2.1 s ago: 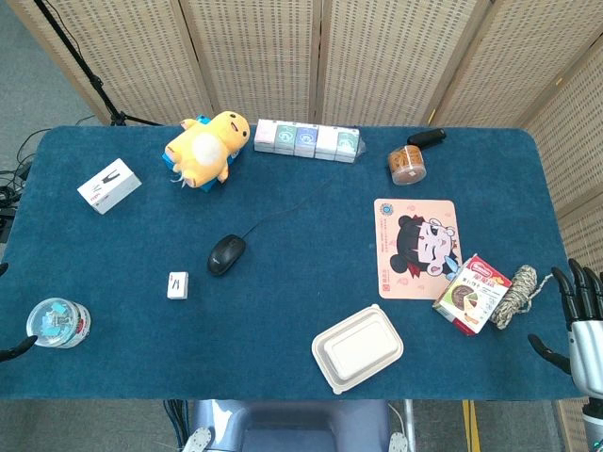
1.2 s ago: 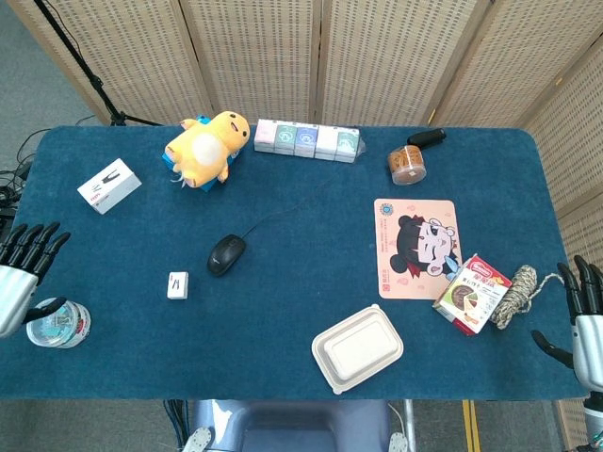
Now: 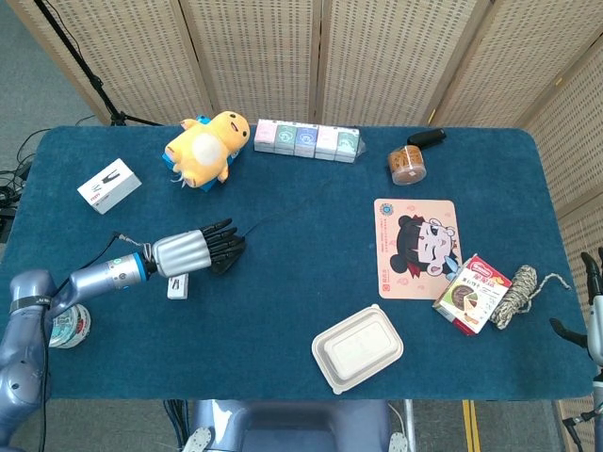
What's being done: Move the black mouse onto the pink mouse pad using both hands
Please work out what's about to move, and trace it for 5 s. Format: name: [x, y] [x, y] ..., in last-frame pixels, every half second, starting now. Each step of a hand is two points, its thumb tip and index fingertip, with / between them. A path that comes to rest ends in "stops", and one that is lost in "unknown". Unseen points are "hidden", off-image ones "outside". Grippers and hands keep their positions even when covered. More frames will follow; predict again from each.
black wired mouse: [226, 254] hidden hidden hidden hidden hidden hidden [337, 251] stops
left robot hand: [215, 265]/[245, 246] [225, 269]/[251, 251] [229, 269]/[256, 255] [232, 265]/[250, 258] [255, 255]/[273, 245] [312, 249]/[329, 239] [332, 258]/[350, 247] [342, 267]/[363, 243] [323, 241]/[351, 215] [252, 233]/[281, 185] [145, 240]/[144, 171]
right robot hand: [550, 319]/[582, 253] [554, 318]/[587, 252] [555, 318]/[590, 252] [553, 319]/[586, 253] [553, 320]/[586, 253] [558, 320]/[594, 253] [565, 318]/[601, 252] [567, 318]/[601, 252] [560, 320]/[595, 253] [536, 306]/[563, 241] [487, 278]/[502, 211]

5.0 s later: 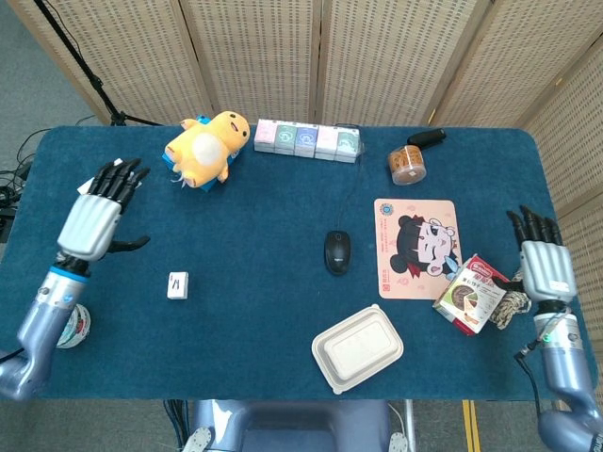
black wired mouse: [337, 251] [337, 251] [337, 251] [337, 251] [340, 250] [351, 246] [355, 242] [357, 238] [377, 228] [423, 235] [426, 243]
left robot hand: [149, 238]/[149, 169] [92, 264]/[69, 192] [72, 265]/[40, 194] [69, 264]/[35, 192] [71, 264]/[38, 193] [73, 266]/[40, 194] [73, 266]/[40, 194] [74, 266]/[42, 194] [77, 267]/[46, 195] [81, 269]/[54, 198] [83, 268]/[57, 197]
right robot hand: [493, 279]/[508, 212] [412, 265]/[417, 198] [341, 257]/[339, 192] [314, 259]/[310, 200] [327, 263]/[326, 205] [348, 261]/[353, 205] [353, 258]/[360, 208] [353, 251]/[357, 217] [373, 243]/[376, 208] [414, 253]/[428, 218] [413, 258]/[424, 228]

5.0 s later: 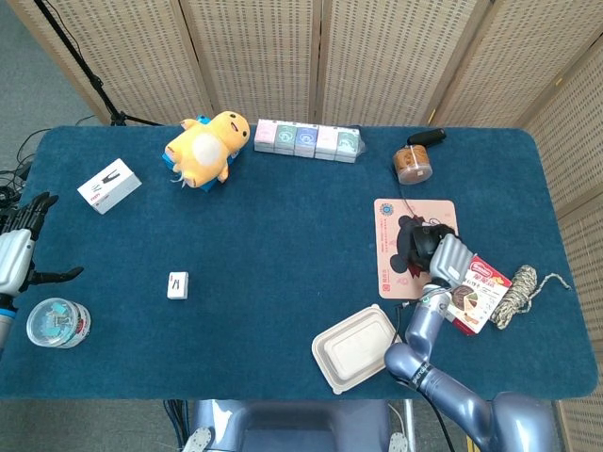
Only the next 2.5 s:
left robot hand: [83, 268]/[57, 197] [86, 269]/[62, 197] [87, 271]/[64, 200] [87, 273]/[66, 202] [87, 274]/[67, 202] [82, 285]/[61, 211]
right robot hand: [413, 258]/[424, 229] [413, 258]/[424, 229] [412, 258]/[425, 228] [412, 259]/[431, 225] [410, 261]/[422, 218] [439, 245]/[444, 206]

